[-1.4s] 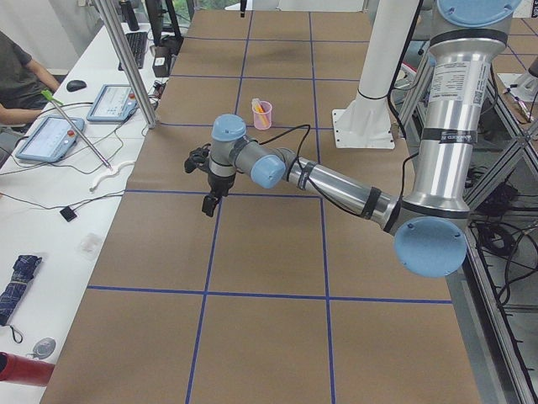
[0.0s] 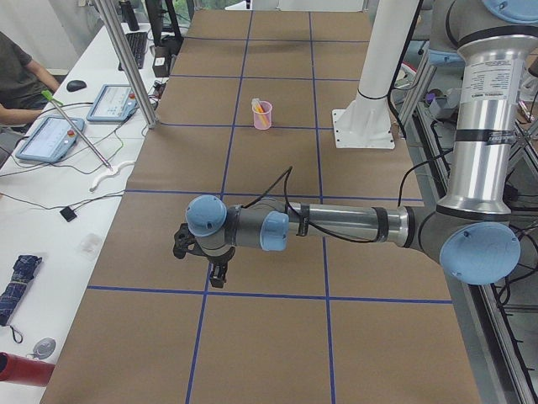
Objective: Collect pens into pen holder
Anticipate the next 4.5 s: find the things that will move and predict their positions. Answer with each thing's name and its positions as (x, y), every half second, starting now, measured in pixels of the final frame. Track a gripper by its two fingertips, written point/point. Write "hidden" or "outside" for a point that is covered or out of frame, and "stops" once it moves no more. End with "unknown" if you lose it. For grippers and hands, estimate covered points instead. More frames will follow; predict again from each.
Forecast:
robot's left gripper: (223, 281)/(229, 251) (222, 283)/(229, 254) (222, 296)/(228, 267) (228, 296)/(233, 267) (228, 294)/(232, 265) (229, 289)/(234, 260) (228, 287)/(233, 258) stops

